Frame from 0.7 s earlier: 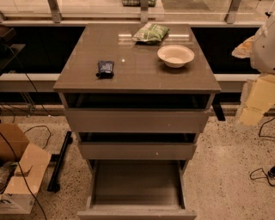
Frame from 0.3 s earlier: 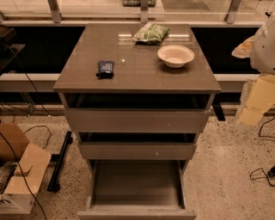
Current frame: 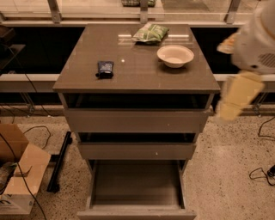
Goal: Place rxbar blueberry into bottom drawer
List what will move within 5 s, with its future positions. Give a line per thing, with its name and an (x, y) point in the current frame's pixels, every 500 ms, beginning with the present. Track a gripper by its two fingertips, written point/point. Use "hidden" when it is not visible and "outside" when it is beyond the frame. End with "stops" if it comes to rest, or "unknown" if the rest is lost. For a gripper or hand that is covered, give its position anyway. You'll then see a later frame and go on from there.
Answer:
robot gripper with yellow fingers: (223, 122)/(219, 49) (193, 110)/(193, 41) (174, 104)/(176, 40) (161, 101)/(164, 43) (147, 98)/(151, 45) (128, 94)/(136, 47) (117, 89)/(125, 48) (108, 85)/(117, 50) (104, 83)/(112, 53) (101, 82)/(108, 57) (101, 81)/(106, 64)

